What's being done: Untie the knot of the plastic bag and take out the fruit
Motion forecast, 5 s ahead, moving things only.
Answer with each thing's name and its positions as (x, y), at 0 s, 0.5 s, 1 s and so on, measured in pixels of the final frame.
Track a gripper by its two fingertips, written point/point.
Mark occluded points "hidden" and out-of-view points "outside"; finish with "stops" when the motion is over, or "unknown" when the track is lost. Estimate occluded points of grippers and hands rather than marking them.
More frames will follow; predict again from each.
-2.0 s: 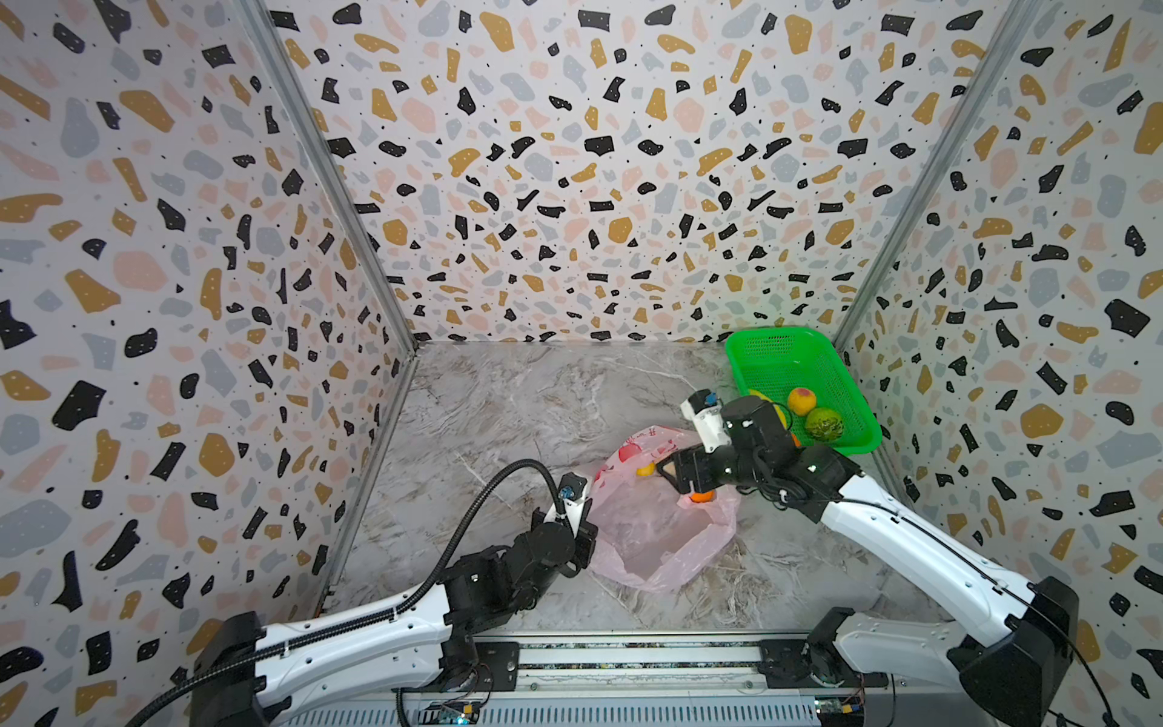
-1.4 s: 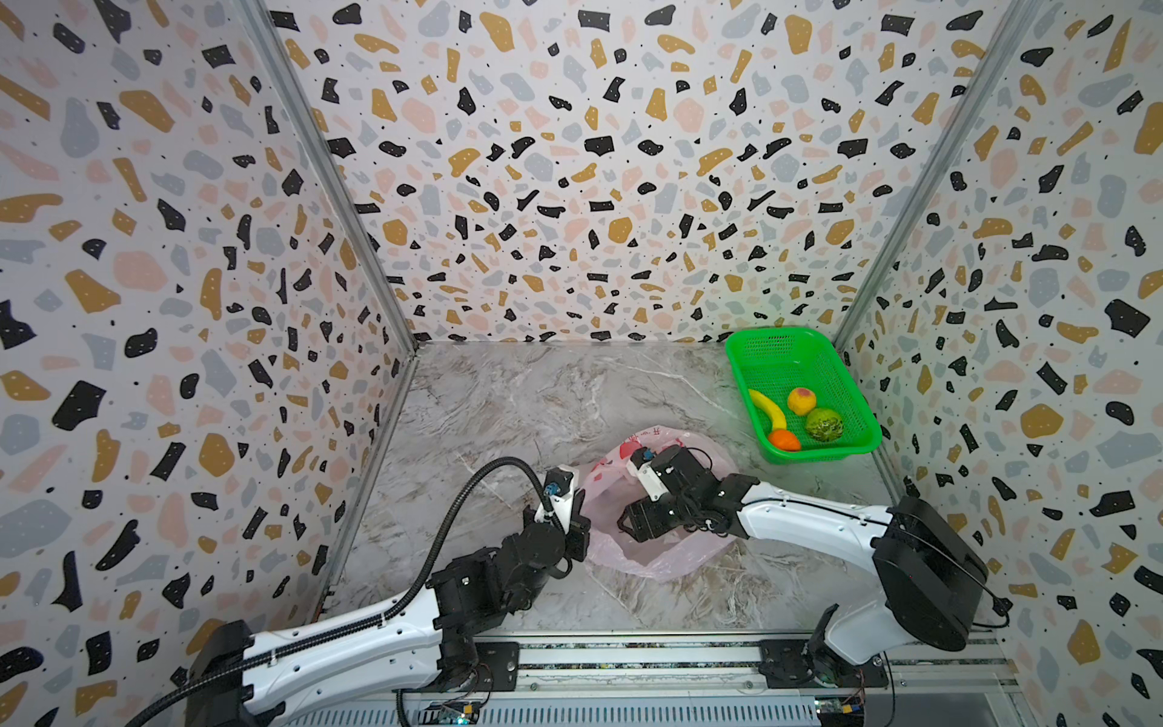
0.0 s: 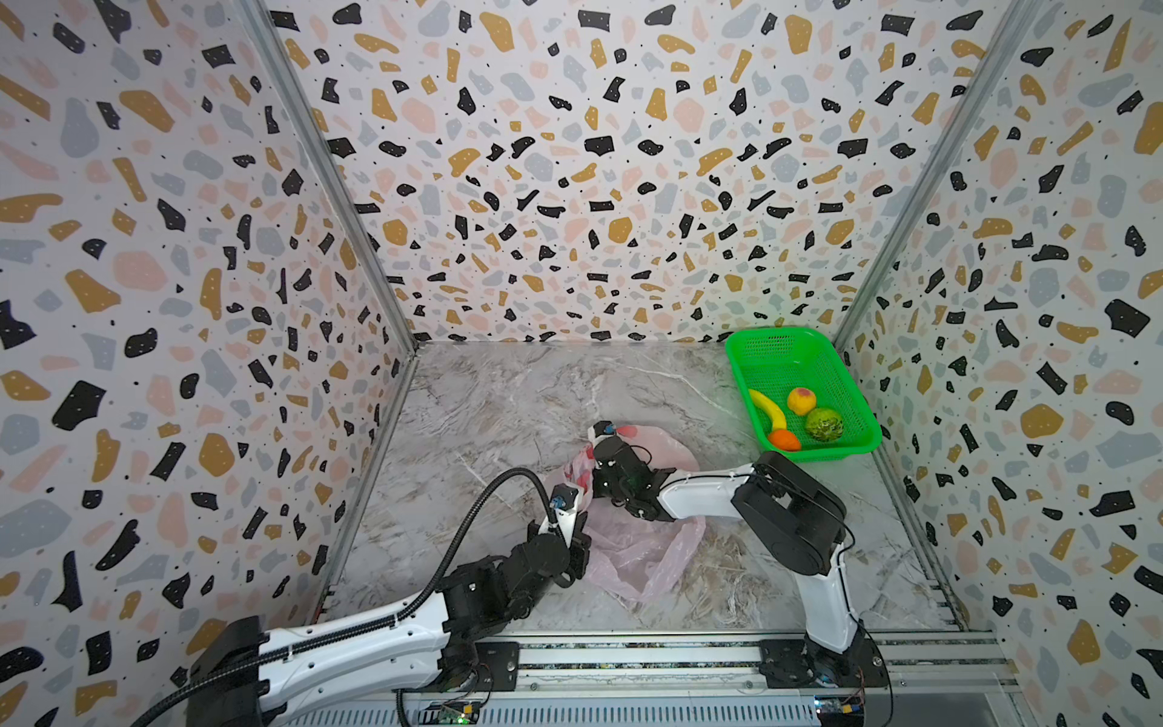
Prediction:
dark avocado: hidden hidden (622, 489) (671, 449) (725, 405) (745, 385) (765, 365) (749, 373) stops
right gripper: (592, 471)/(592, 494) (598, 478)/(592, 502) (608, 478)/(614, 505) (662, 437)/(667, 464) (718, 393)/(720, 420) (739, 374)/(740, 400) (760, 356)/(760, 380) (765, 356)/(752, 383) (700, 414)/(712, 440) (636, 477)/(654, 502) (618, 500)/(632, 524)

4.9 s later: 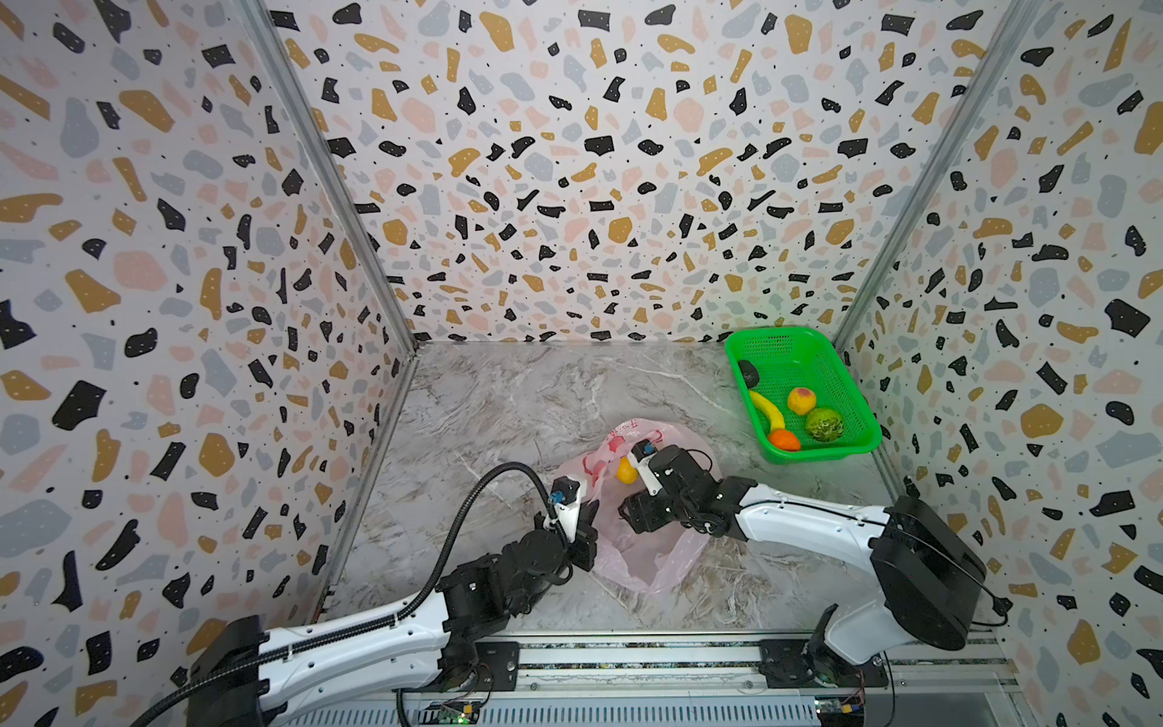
yellow lemon: (627, 469) (632, 467) hidden hidden hidden (647, 482) (732, 403) hidden (776, 409) (768, 413) (763, 416)
left gripper: (591, 525)/(596, 529) (592, 527)/(598, 531) (596, 531)/(602, 534) (596, 531)/(602, 534) (592, 529)/(598, 533) (592, 529)/(598, 533) (596, 531)/(602, 534) (592, 529)/(598, 533) (592, 529)/(598, 533) (590, 513)/(610, 519) (620, 476)/(645, 485)
right gripper: (618, 507)/(634, 531) (618, 473)/(623, 496) (623, 467)/(618, 489) (622, 467)/(616, 489) (616, 473)/(623, 498) (638, 482)/(652, 509) (721, 400)/(730, 427) (780, 382)/(774, 402) (780, 373)/(770, 396) (775, 379)/(766, 404) (767, 385)/(760, 413)

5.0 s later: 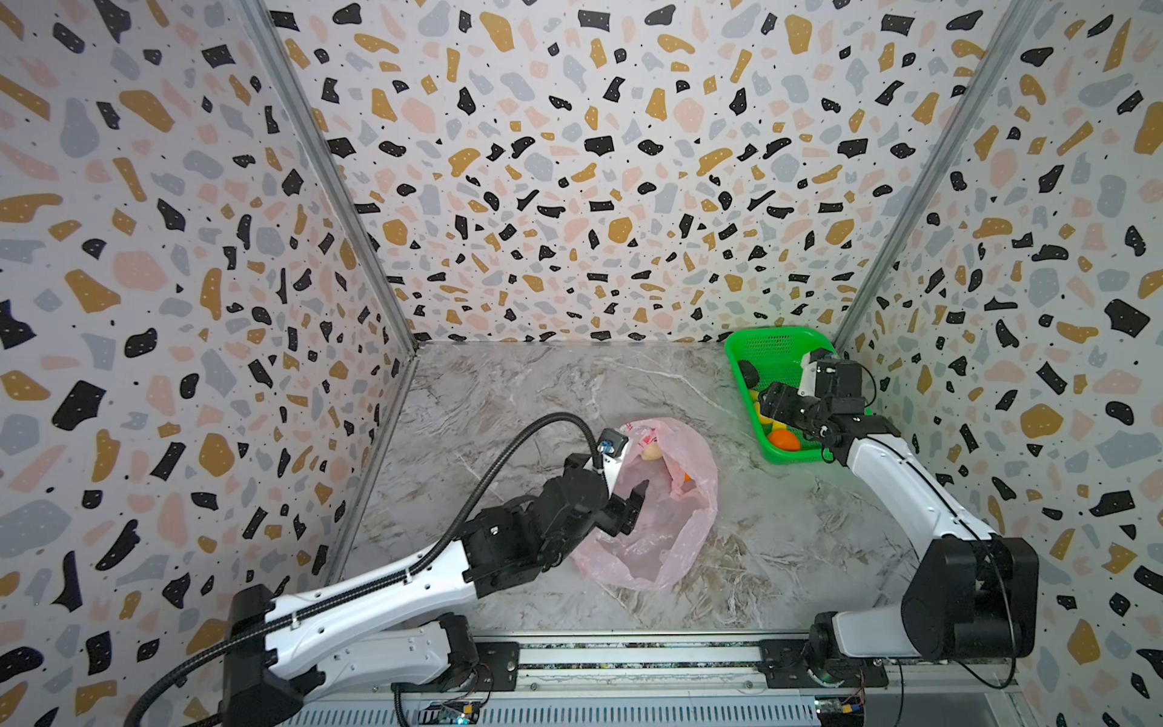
pink plastic bag: (645, 503) (643, 504) (640, 505) (649, 505) (654, 525) (659, 527) (658, 530) stops
round beige fruit: (651, 449) hidden hidden (656, 454) (658, 478) (664, 480) (662, 488) hidden hidden hidden hidden
left gripper: (620, 476)/(645, 485) (634, 459)/(655, 469) (642, 445)/(656, 454) (640, 456)/(645, 462) (641, 479)/(647, 482) (645, 490)/(650, 493) (637, 503)/(643, 507) (639, 501)/(644, 504) (638, 506)/(644, 509) (636, 510)/(642, 514) (632, 515)/(637, 519)
right gripper: (767, 385)/(760, 413) (766, 395)/(765, 423) (752, 407)/(761, 434) (674, 469)/(701, 498) (652, 517)/(677, 540) (658, 492)/(668, 518) (655, 490)/(665, 518) (650, 494)/(653, 522) (652, 478)/(651, 506) stops

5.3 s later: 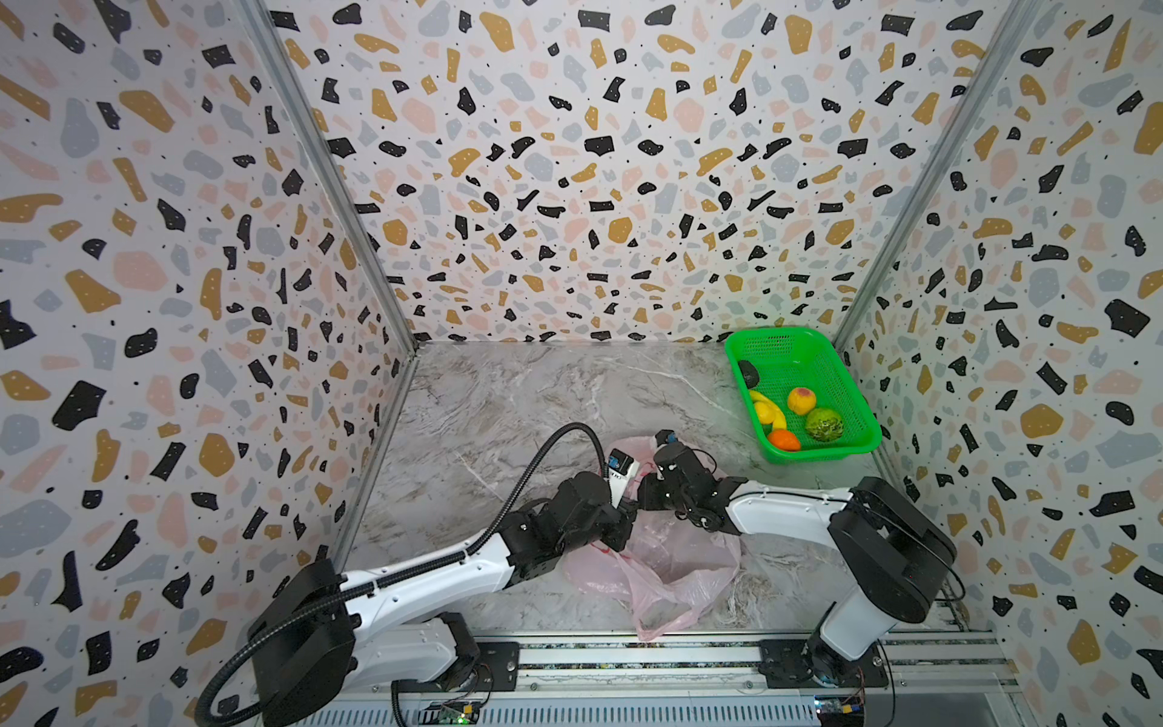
round beige fruit: hidden hidden (683, 480) (738, 423) (786, 397) (798, 397) (796, 407) stops
left gripper: (629, 518)/(634, 522) (626, 515)/(631, 518) (623, 513)/(629, 516) (623, 513)/(629, 516) (624, 513)/(630, 516) (625, 513)/(631, 516) (625, 513)/(631, 516) (638, 495)/(647, 502) (654, 473)/(667, 482) (652, 471)/(657, 476) (651, 463)/(656, 469)
right gripper: (643, 482)/(642, 507) (654, 491)/(664, 517) (675, 476)/(693, 502) (731, 416)/(747, 443) (780, 386)/(790, 412) (797, 373)/(804, 399) (795, 373)/(801, 399) (779, 383)/(786, 410) (744, 415)/(756, 444) (680, 495)/(705, 519) (650, 536)/(675, 557)

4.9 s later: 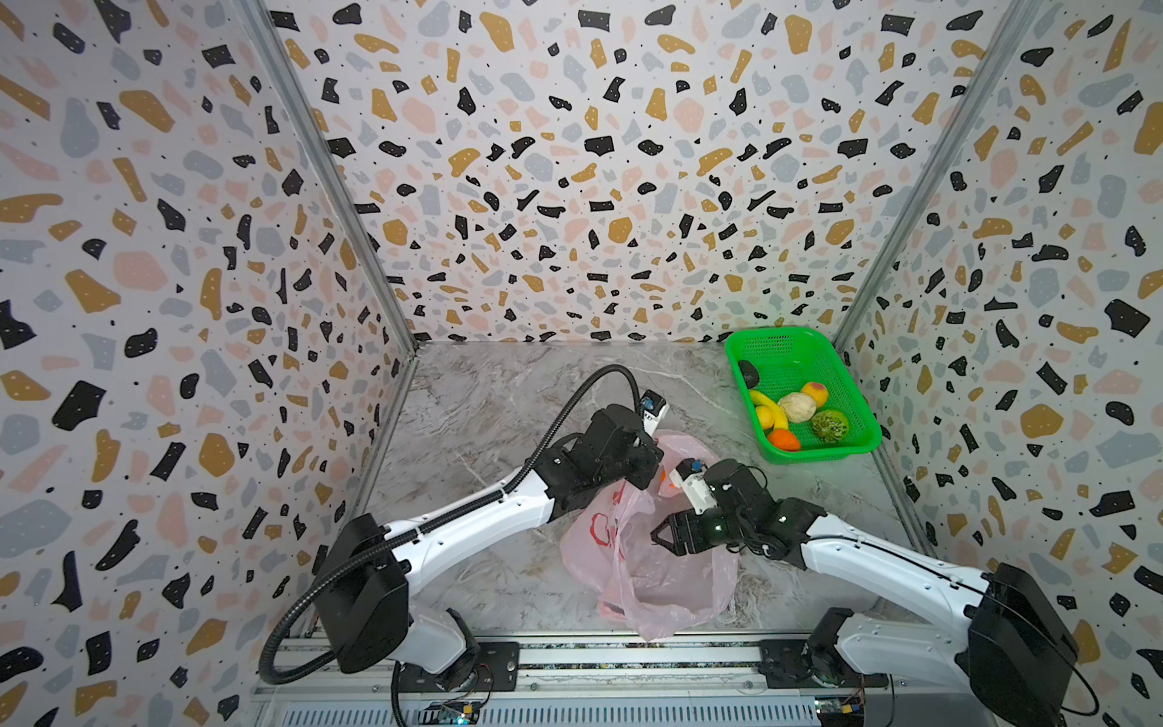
pink plastic bag: (651, 534) (649, 534) (654, 534) (667, 535) (680, 536) (679, 538) (678, 540) (674, 545) (675, 546) (665, 545) (666, 534)
small orange fruit: (674, 478) (678, 474) (665, 473) hidden hidden hidden hidden (654, 498) (654, 511) hidden hidden
left gripper: (651, 463)/(656, 469) (651, 462)/(656, 467) (645, 478)/(651, 483) (647, 482)/(652, 487) (649, 485)/(654, 491) (644, 487)/(650, 493) (640, 489)/(645, 494) (634, 483)/(640, 489) (624, 483)/(630, 488) stops
right gripper: (652, 533)/(678, 554) (640, 549)/(663, 569) (652, 485)/(654, 514) (654, 483)/(656, 510) (656, 480)/(658, 505) (652, 479)/(654, 505) (649, 478)/(651, 505) (645, 491)/(656, 520) (645, 504)/(659, 533) stops

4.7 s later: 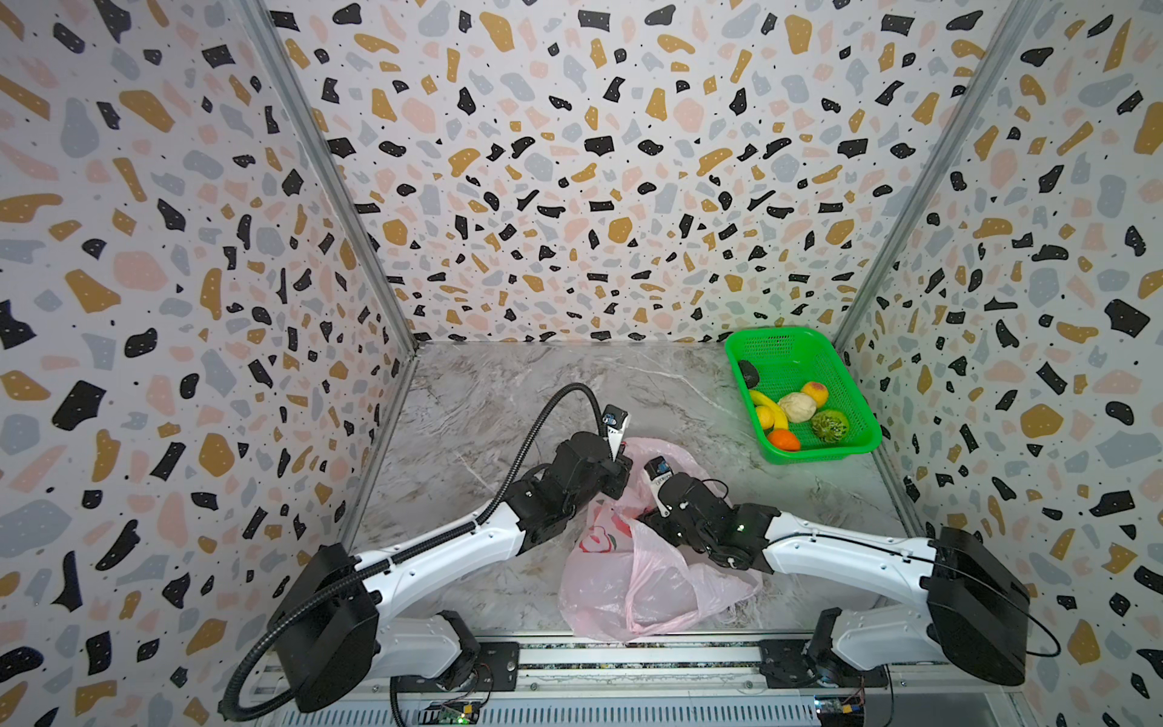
pink plastic bag: (658, 545) (672, 527) (676, 527) (673, 539) (680, 551) (686, 561) (688, 556) (680, 531) (677, 517) (684, 523) (689, 523)
small orange fruit: hidden (661, 487) (664, 493) (668, 503) (667, 524) (672, 527) (677, 534) (662, 507) (654, 489) (662, 498) (667, 503)
left gripper: (623, 469)/(629, 474) (625, 481)/(630, 486) (624, 483)/(630, 489) (623, 480)/(629, 486) (622, 499)/(628, 504) (631, 517)/(636, 523) (638, 524)/(644, 530) (637, 517)/(642, 522) (634, 510)/(640, 516) stops
right gripper: (638, 518)/(654, 543) (647, 496)/(665, 530) (653, 497)/(672, 534) (657, 515)/(677, 548) (660, 521)/(677, 553) (660, 530)/(675, 561) (660, 521)/(670, 552) (651, 492)/(658, 517) (645, 476)/(652, 499) (648, 487)/(660, 513) (658, 500)/(678, 523)

